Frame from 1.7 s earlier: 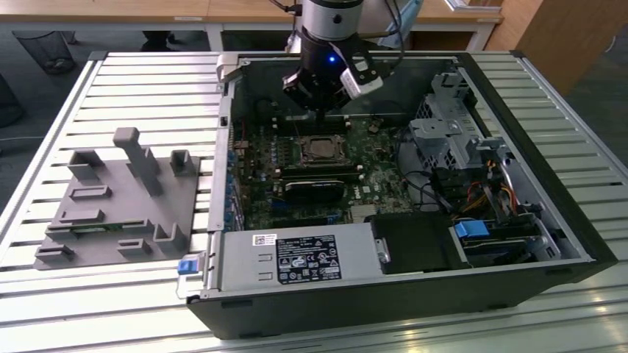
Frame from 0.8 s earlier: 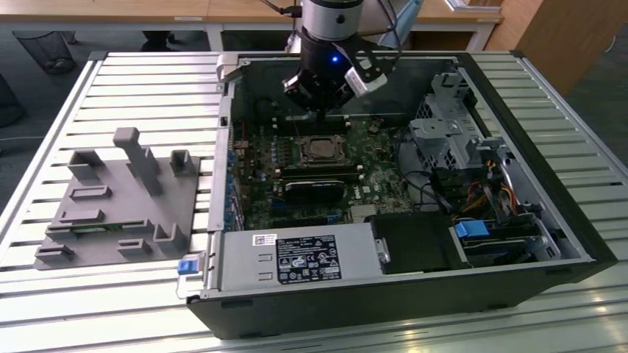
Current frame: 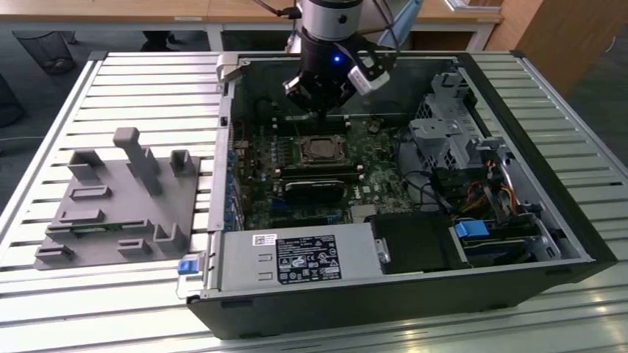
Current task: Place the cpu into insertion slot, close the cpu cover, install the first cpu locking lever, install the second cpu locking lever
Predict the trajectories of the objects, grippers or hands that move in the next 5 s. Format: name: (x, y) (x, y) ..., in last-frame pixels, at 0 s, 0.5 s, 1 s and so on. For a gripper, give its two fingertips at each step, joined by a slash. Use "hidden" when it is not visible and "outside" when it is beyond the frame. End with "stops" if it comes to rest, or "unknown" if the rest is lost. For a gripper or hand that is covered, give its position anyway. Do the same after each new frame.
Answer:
gripper: (320, 133)/(320, 133) (320, 133)/(319, 133) (320, 133)/(320, 133) (320, 133)/(320, 133) (318, 133)/(318, 133) (316, 133)/(316, 133) (315, 133)/(314, 133) (312, 134)/(312, 134) (308, 134)/(308, 134) (301, 134)/(301, 134) (296, 134)/(296, 134)

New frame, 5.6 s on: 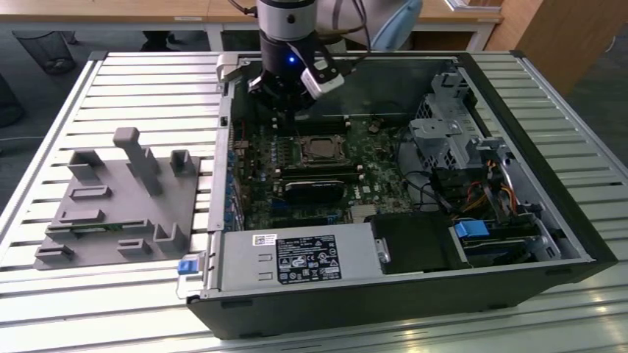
gripper: (291, 134)/(291, 134) (289, 132)/(288, 132) (288, 131)/(288, 131) (288, 130)/(288, 131) (288, 129)/(287, 129) (287, 129)/(287, 129) (287, 128)/(287, 128) (287, 127)/(287, 127) (289, 127)/(289, 127) (294, 127)/(294, 127) (302, 126)/(302, 126)

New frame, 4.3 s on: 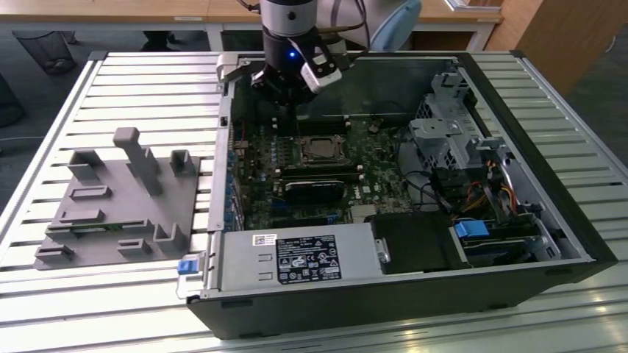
metal cpu locking lever: (298, 127) (305, 128) (312, 129) (317, 129) stops
gripper: (292, 127)/(291, 127) (299, 126)/(298, 126) (307, 126)/(307, 126) (312, 126)/(311, 126) (312, 124)/(311, 124) (314, 126)/(314, 126) (316, 129)/(316, 129) (316, 131)/(316, 131) stops

